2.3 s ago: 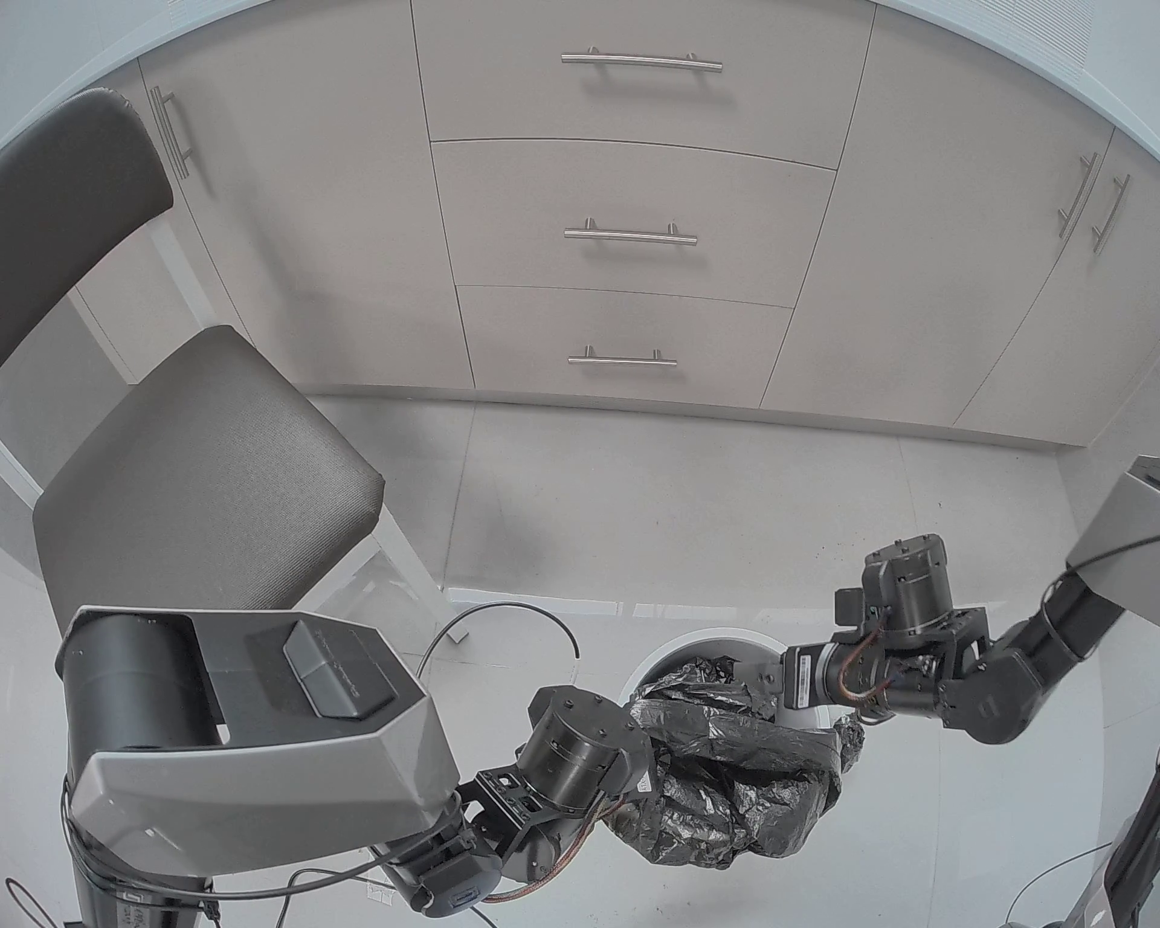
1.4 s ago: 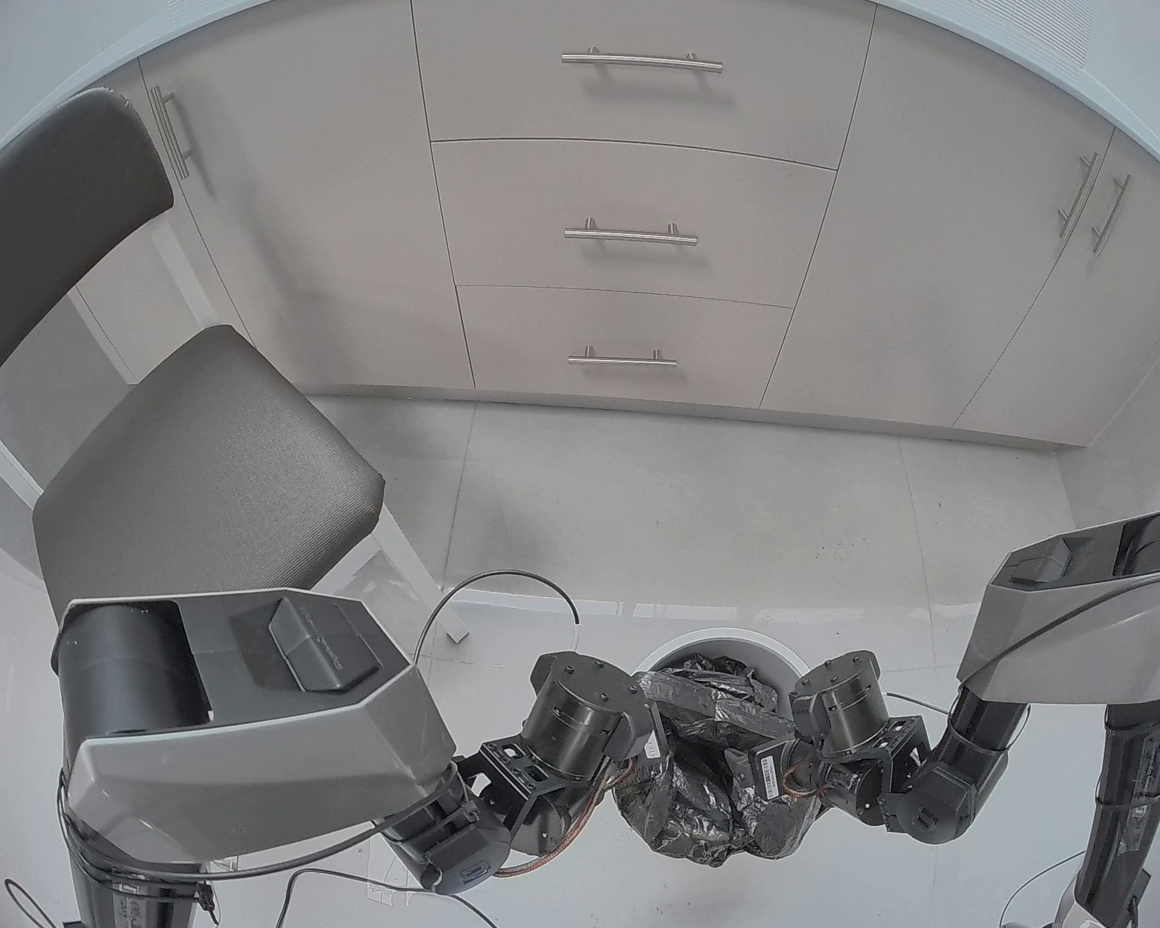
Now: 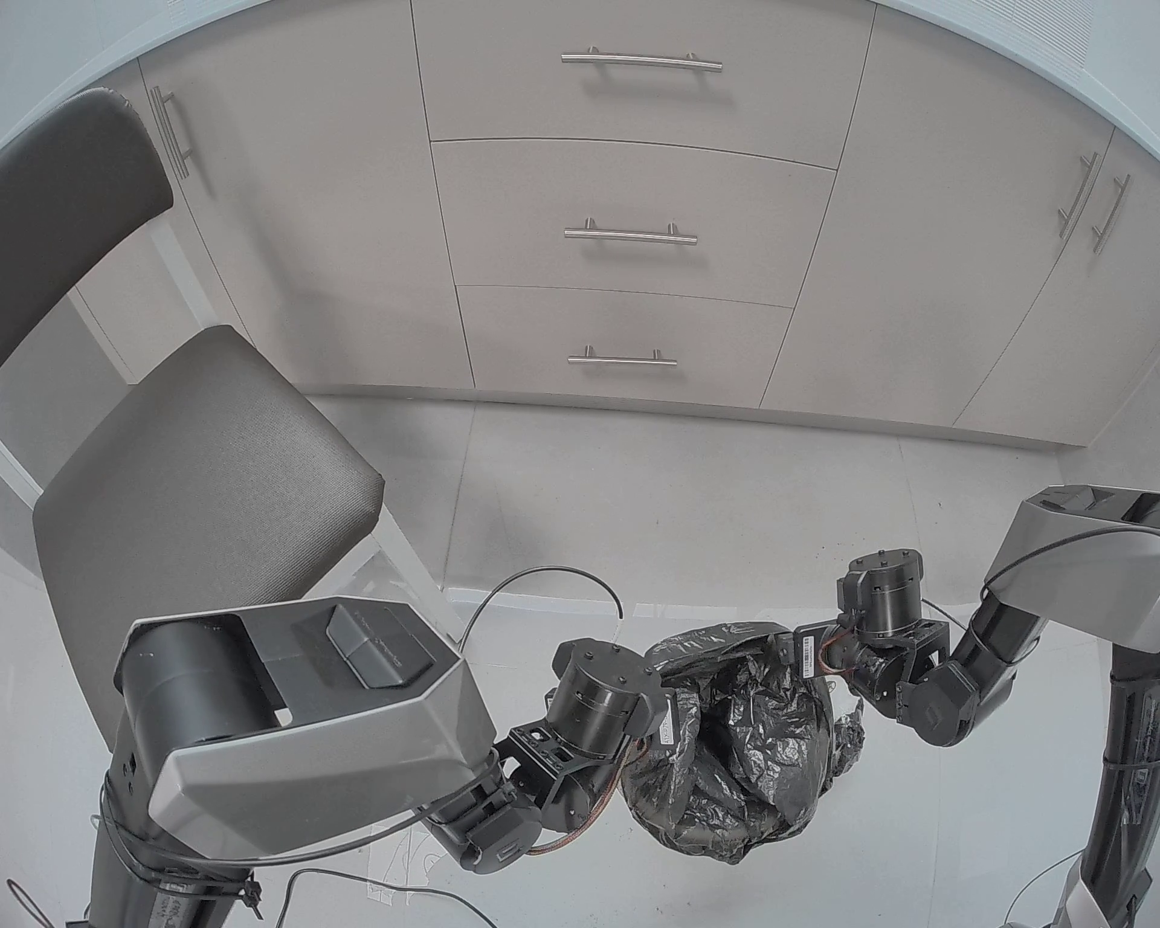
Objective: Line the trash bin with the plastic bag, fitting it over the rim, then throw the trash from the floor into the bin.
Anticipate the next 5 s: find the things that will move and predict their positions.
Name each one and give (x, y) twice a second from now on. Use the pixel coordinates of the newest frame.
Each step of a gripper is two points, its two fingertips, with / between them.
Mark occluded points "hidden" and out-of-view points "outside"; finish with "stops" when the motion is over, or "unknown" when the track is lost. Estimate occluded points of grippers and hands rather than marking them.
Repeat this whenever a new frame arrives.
robot's left gripper: (638, 684)/(644, 684) (628, 685)/(633, 685) (588, 687)/(669, 685) (568, 686)/(663, 689) (549, 679)/(641, 680) (541, 680)/(630, 680) (532, 682)/(620, 682) (531, 691)/(619, 692) (531, 692)/(619, 693) (530, 689)/(617, 689) (530, 677)/(620, 672)
robot's right gripper: (782, 625)/(862, 610) (777, 623)/(855, 608) (770, 620)/(847, 606) (764, 615)/(842, 601) (753, 603)/(829, 590) (746, 603)/(821, 591) (740, 607)/(814, 595) (755, 612)/(826, 602) (762, 618)/(832, 608) (762, 616)/(835, 602) (771, 654)/(844, 633)

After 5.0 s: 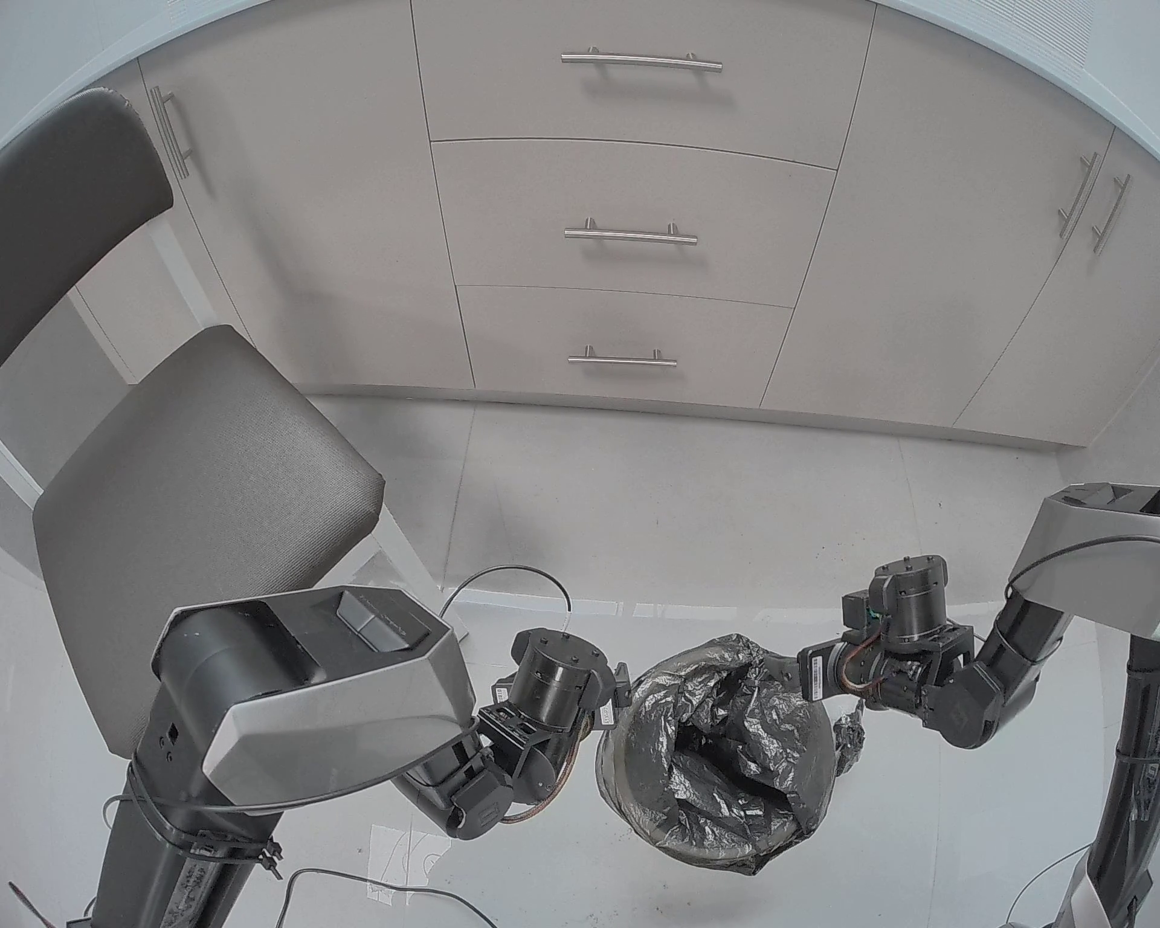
robot's left gripper: (530, 677)/(620, 672) (565, 703)/(660, 703) (569, 737)/(662, 755) (560, 747)/(650, 767) stops
robot's right gripper: (771, 654)/(844, 633) (769, 708)/(844, 681) (778, 760)/(851, 734) (813, 750)/(887, 732) (842, 737)/(913, 728) (785, 731)/(859, 716) (763, 715)/(836, 700) (780, 696)/(852, 686) (811, 703)/(883, 694) (805, 700)/(879, 688) (766, 673)/(840, 660)

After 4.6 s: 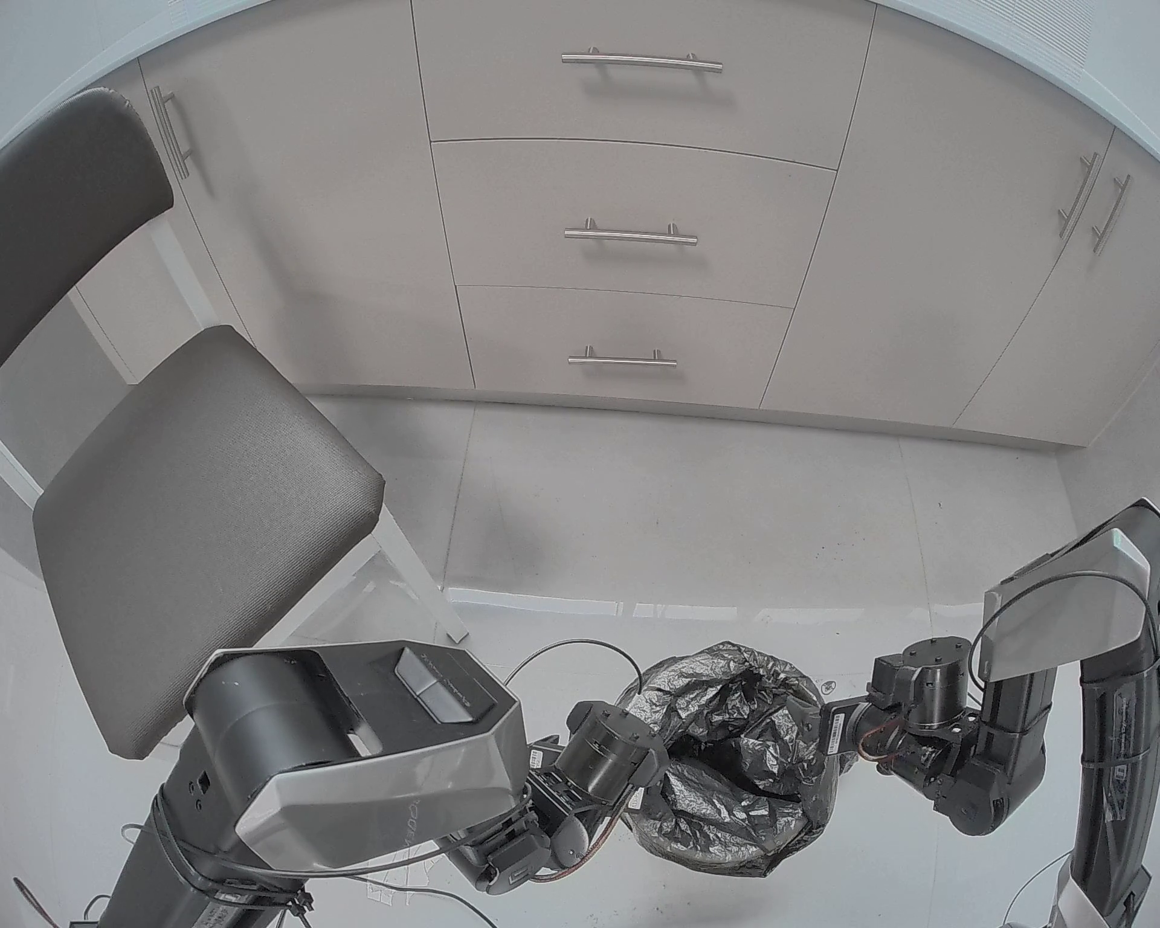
robot's left gripper: (559, 744)/(650, 760) (559, 744)/(650, 760) (560, 744)/(650, 760) (560, 744)/(651, 759) (560, 744)/(651, 759) (552, 734)/(648, 747) (519, 691)/(620, 700) (371, 583)/(485, 590) (87, 541)/(179, 532) (5, 689)/(78, 702) (24, 771)/(93, 779)
robot's right gripper: (795, 699)/(870, 685) (762, 671)/(836, 658) (765, 664)/(838, 654) (788, 682)/(861, 671) (808, 727)/(881, 712) (836, 738)/(910, 714) (878, 680)/(952, 662) (915, 590)/(984, 591) (889, 499)/(952, 515) (868, 522)/(924, 538) (862, 580)/(916, 588)

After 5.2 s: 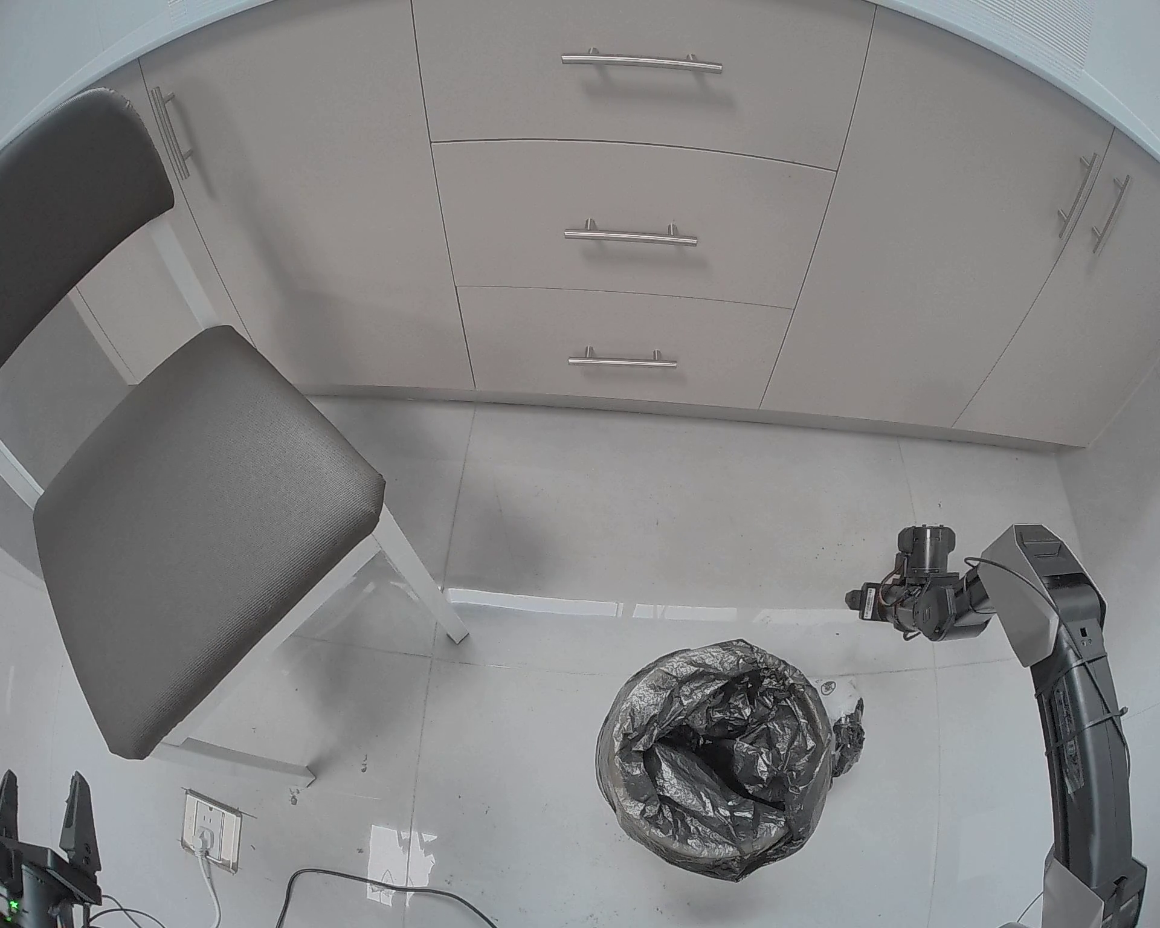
crumpled black and white wrapper trash: (834, 734) (834, 734) (836, 747) (839, 759) (839, 759) (838, 756) (836, 742) (836, 722) (836, 702) (860, 582) (860, 496)
robot's left gripper: (19, 777)/(83, 778) (7, 780)/(67, 774) (7, 780)/(67, 774) (7, 780)/(67, 774) (7, 780)/(67, 774) (6, 780)/(66, 774) (6, 780)/(65, 774) (6, 780)/(65, 774) (24, 779)/(93, 791) (38, 779)/(112, 803) (48, 779)/(129, 816)
robot's right gripper: (854, 595)/(909, 599) (840, 622)/(895, 619) (817, 690)/(872, 680) (803, 675)/(857, 666) (800, 680)/(854, 670) (806, 734)/(861, 722) (824, 740)/(847, 734) (837, 726)/(843, 724) (843, 685)/(849, 685) (868, 574)/(874, 574) (894, 432)/(899, 433)

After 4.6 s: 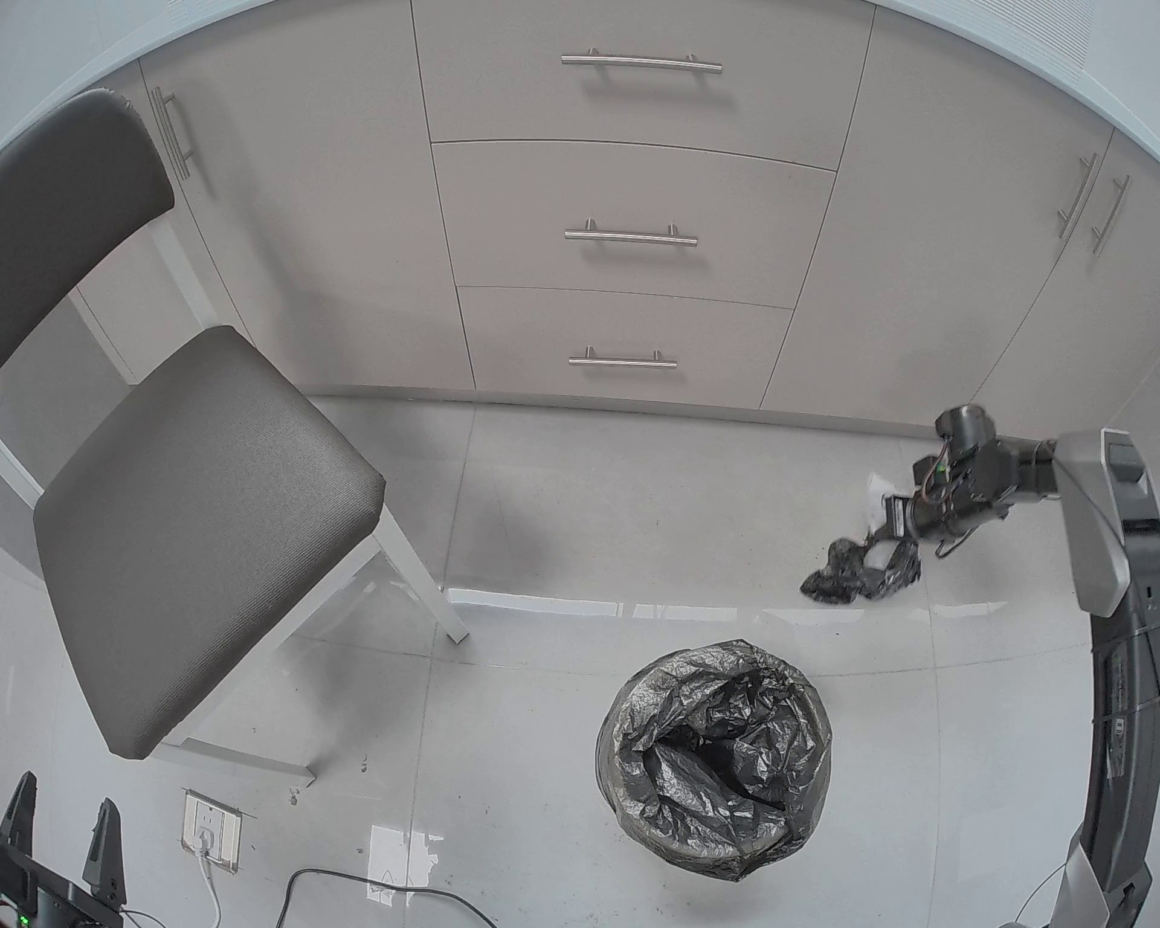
crumpled black and white wrapper trash: (866, 553) (859, 482) (817, 509) (734, 598) (685, 680) (693, 728) (705, 744) (708, 749) stops
robot's left gripper: (38, 779)/(112, 803) (51, 779)/(133, 819) stops
robot's right gripper: (880, 532)/(885, 533) (881, 419)/(887, 419) (812, 458)/(818, 457) (718, 535)/(726, 532) (673, 644)/(680, 640) (697, 680)/(705, 676) (709, 696)/(716, 693) (704, 712)/(743, 692) (695, 709)/(765, 676) (726, 688)/(742, 681) (713, 691)/(716, 690)

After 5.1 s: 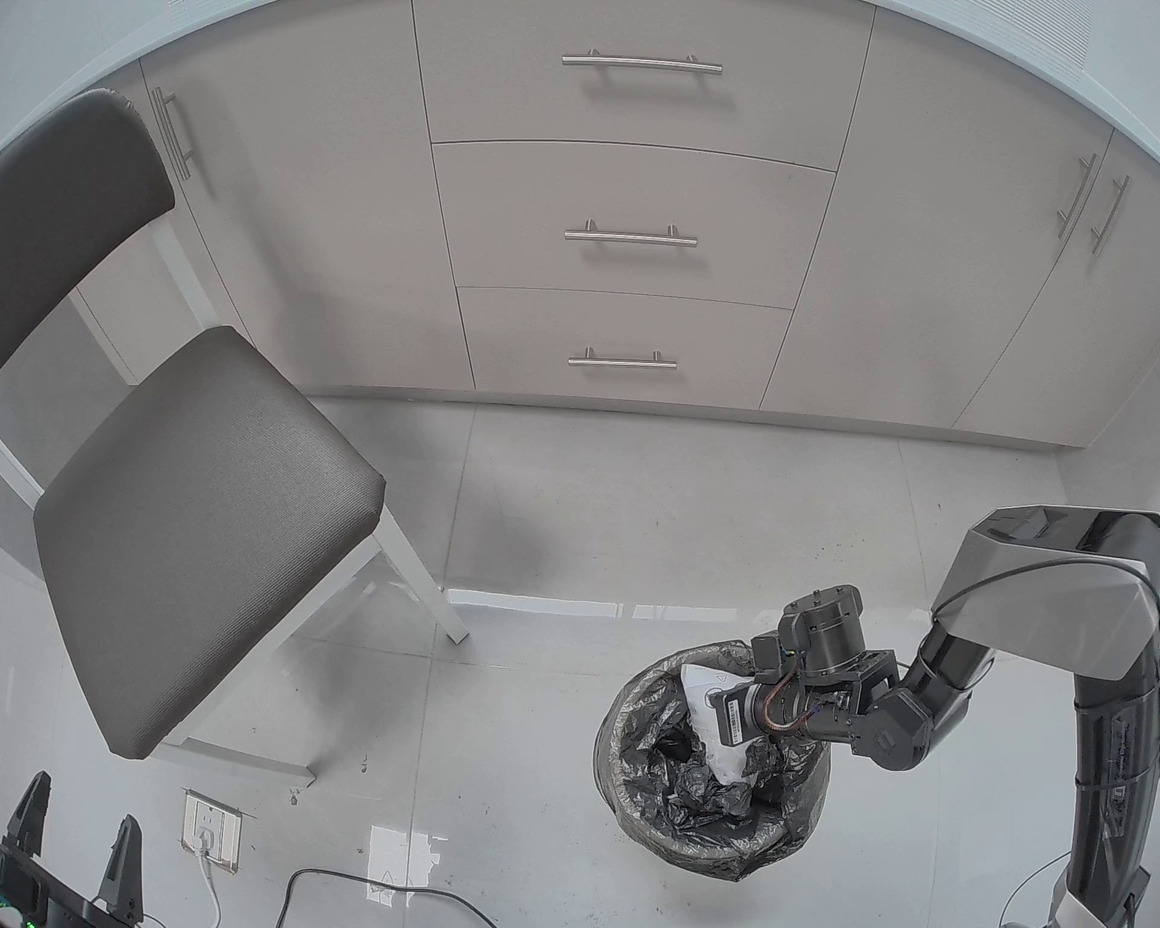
robot's right gripper: (713, 693)/(716, 692) (703, 695)/(706, 694) (705, 711)/(708, 710) (710, 676)/(713, 676) (700, 684)/(703, 684) (702, 699)/(706, 699) (699, 656)/(703, 656) (902, 434)/(905, 434) outside outside outside

